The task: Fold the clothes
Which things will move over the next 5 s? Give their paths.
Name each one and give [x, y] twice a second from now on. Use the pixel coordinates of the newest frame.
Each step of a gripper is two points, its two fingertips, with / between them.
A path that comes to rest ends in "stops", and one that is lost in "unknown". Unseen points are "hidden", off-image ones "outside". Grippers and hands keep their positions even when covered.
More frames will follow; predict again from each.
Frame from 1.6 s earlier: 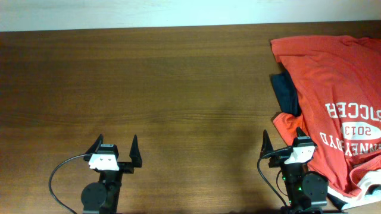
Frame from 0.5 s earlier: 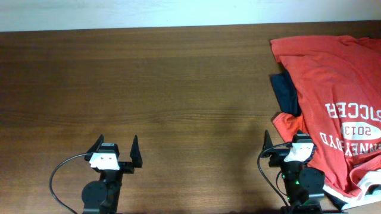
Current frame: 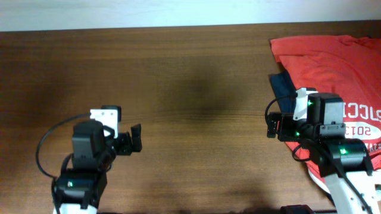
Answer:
red soccer T-shirt: [338, 108] [338, 108] [329, 103] [307, 91] [274, 112] [229, 103] [183, 95] [167, 93] [164, 92] [159, 96] [150, 103]
robot's left gripper: [107, 126]/[138, 127] [112, 124]/[142, 124] [114, 124]/[143, 124] [114, 123]/[143, 123] [119, 123]/[147, 123] [175, 128]/[181, 128] [106, 111]/[130, 99] [155, 137]/[155, 137] [125, 142]/[148, 131] [127, 143]/[127, 143] [91, 142]/[91, 142]
robot's right gripper: [269, 119]/[300, 120] [270, 126]/[282, 128] [278, 126]/[278, 126] [276, 53]/[277, 53] [194, 104]/[209, 96] [247, 93]/[279, 93] [254, 95]/[286, 93] [256, 96]/[289, 95] [258, 98]/[291, 96] [258, 100]/[291, 98] [235, 125]/[252, 129]

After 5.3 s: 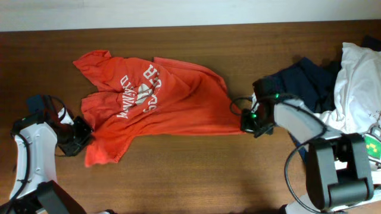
red soccer T-shirt: [151, 103] [175, 85] [180, 60] [188, 70] [187, 103] [181, 96] [180, 93] [180, 93] [178, 104] [174, 118] [174, 118]
robot's left gripper: [93, 139]/[93, 139] [8, 37]/[8, 37] outside [110, 99]/[110, 99] [88, 155]/[88, 155] [95, 117]/[95, 117] [91, 96]/[108, 85] [84, 137]/[105, 124] [89, 135]/[89, 135] [63, 152]/[76, 137] [128, 144]/[137, 142]
robot's right gripper: [246, 129]/[246, 129] [350, 30]/[351, 30] outside [287, 103]/[287, 103] [287, 153]/[287, 153] [281, 107]/[281, 108] [264, 98]/[280, 103] [269, 130]/[274, 131] [269, 131]/[274, 133] [269, 127]/[284, 132] [261, 131]/[270, 133]

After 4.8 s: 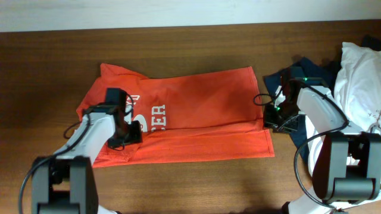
red soccer T-shirt: [174, 118] [174, 118] [174, 117] [173, 117] [173, 116] [177, 117] [182, 119] [182, 119] [182, 120] [182, 122] [182, 128]
robot's left gripper: [124, 140]/[138, 137] [132, 131]/[132, 131] [126, 112]/[132, 111] [146, 120]/[153, 121] [208, 124]/[215, 131] [164, 123]/[179, 127] [110, 60]/[132, 58] [110, 65]/[117, 63] [111, 71]/[111, 71] [114, 83]/[114, 83] [102, 129]/[102, 129]
robot's right gripper: [263, 129]/[272, 131] [261, 127]/[270, 129] [260, 110]/[269, 112] [262, 140]/[268, 141] [262, 142]/[267, 143] [269, 149]/[275, 150] [269, 107]/[287, 113] [262, 108]/[280, 112] [252, 62]/[267, 63] [258, 78]/[258, 78] [279, 121]/[280, 121]

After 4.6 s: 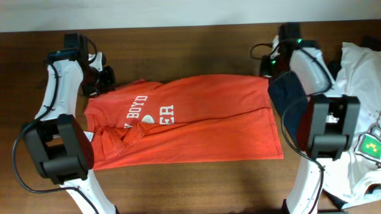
red soccer T-shirt: [182, 122] [182, 129] [182, 137] [182, 143] [179, 142] [170, 140] [164, 139] [155, 141] stops
robot's left gripper: [114, 87]/[114, 87] [105, 139]/[105, 139] [99, 147]/[99, 147] [116, 137]/[123, 134] [102, 128]/[112, 122] [91, 121]/[103, 113] stops
robot's right gripper: [263, 76]/[264, 76] [280, 131]/[280, 131] [291, 145]/[292, 145] [271, 133]/[284, 135] [266, 129]/[275, 131] [266, 139]/[274, 141] [250, 118]/[250, 118] [185, 132]/[186, 131] [173, 139]/[190, 130] [174, 126]/[187, 121] [163, 118]/[180, 113]

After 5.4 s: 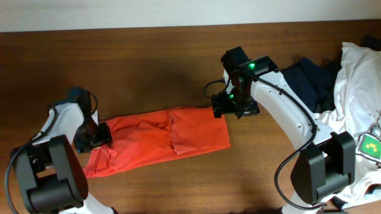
red soccer T-shirt: [154, 141] [154, 133] [157, 128] [162, 128] [164, 127] [171, 128] [183, 133] [190, 133] [194, 131] [197, 130] [142, 114]
robot's left gripper: [88, 147]/[106, 141] [87, 139]/[108, 134] [102, 127]/[103, 127] [131, 104]/[131, 104] [175, 110]/[187, 110] [118, 101]/[132, 94] [118, 103]/[132, 96] [143, 114]/[159, 110] [143, 114]/[160, 110] [148, 112]/[167, 108] [145, 98]/[145, 98]
robot's right gripper: [215, 116]/[240, 114] [217, 118]/[242, 116] [217, 118]/[242, 116] [233, 115]/[260, 115] [233, 116]/[260, 116] [162, 142]/[182, 129] [208, 143]/[231, 143] [215, 151]/[225, 148] [200, 117]/[215, 115] [232, 119]/[248, 121] [241, 112]/[259, 114]

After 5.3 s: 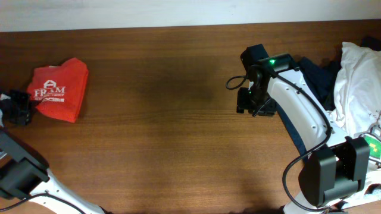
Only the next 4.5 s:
red soccer T-shirt: [59, 90] [53, 95] stops
robot's left gripper: [39, 101]/[39, 101] [49, 127]/[57, 101] [115, 131]/[144, 124] [91, 149]/[125, 144] [91, 150]/[125, 145] [91, 150]/[125, 145] [91, 150]/[125, 145] [90, 136]/[124, 133] [100, 136]/[133, 137] [100, 136]/[133, 137]
robot's right gripper: [242, 112]/[259, 114] [235, 111]/[264, 115] [254, 131]/[284, 136] [280, 144]/[314, 146] [282, 135]/[318, 135] [263, 131]/[294, 128] stops

